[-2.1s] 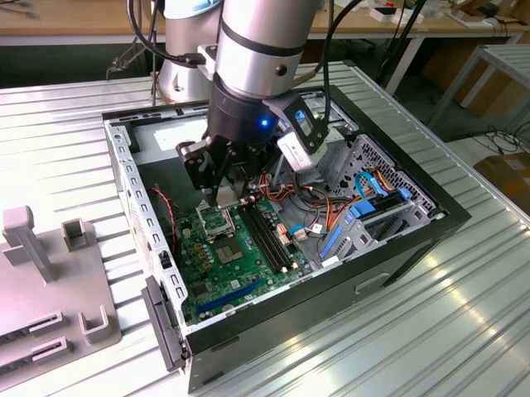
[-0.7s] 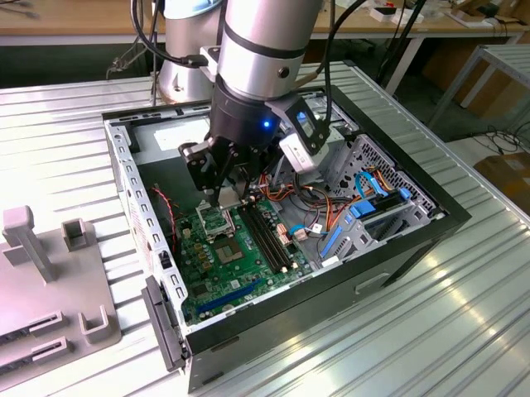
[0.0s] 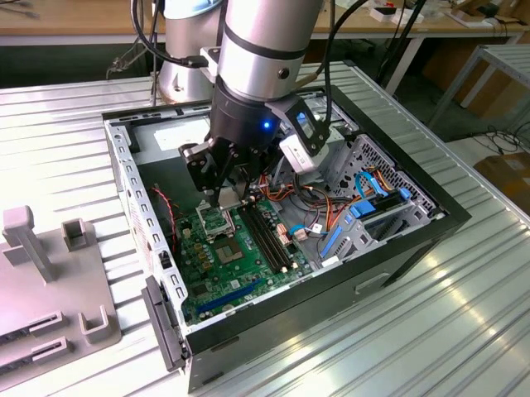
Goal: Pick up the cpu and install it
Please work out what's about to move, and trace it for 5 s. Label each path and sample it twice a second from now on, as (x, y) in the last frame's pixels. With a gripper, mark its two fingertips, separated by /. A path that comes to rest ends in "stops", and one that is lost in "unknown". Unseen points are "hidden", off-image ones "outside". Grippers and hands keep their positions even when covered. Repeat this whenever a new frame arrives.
silver square CPU: (229, 197) (229, 197) (229, 198) (230, 200) (230, 202) (230, 203) (231, 205) (231, 207) stops
gripper: (238, 196)/(214, 202) (238, 196)/(214, 203) (239, 197)/(214, 203) (239, 198)/(214, 205) (239, 199)/(215, 206) (240, 202)/(215, 208) (240, 204)/(216, 211) stops

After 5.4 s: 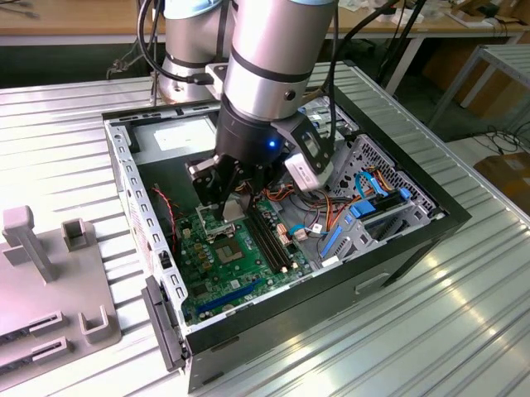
silver square CPU: (233, 210) (233, 210) (234, 211) (234, 211) (234, 212) (236, 213) (236, 216) (234, 220) (234, 224) stops
gripper: (242, 209)/(218, 215) (243, 209)/(219, 216) (243, 209)/(219, 216) (243, 209)/(219, 216) (245, 210)/(221, 216) (246, 211)/(222, 218) (245, 214)/(222, 221) (244, 218)/(221, 225) (243, 222)/(220, 229) stops

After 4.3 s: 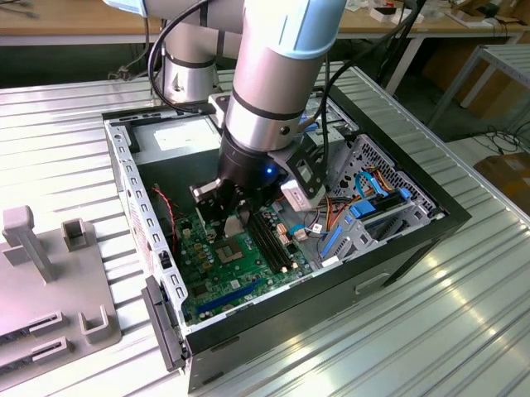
silver square CPU: (234, 226) (233, 226) (233, 227) (233, 227) (234, 231) (234, 234) (233, 238) stops
gripper: (242, 224)/(220, 231) (242, 225)/(220, 232) (242, 225)/(220, 232) (242, 225)/(220, 232) (244, 228)/(222, 235) (243, 231)/(221, 238) (242, 235)/(220, 242) stops

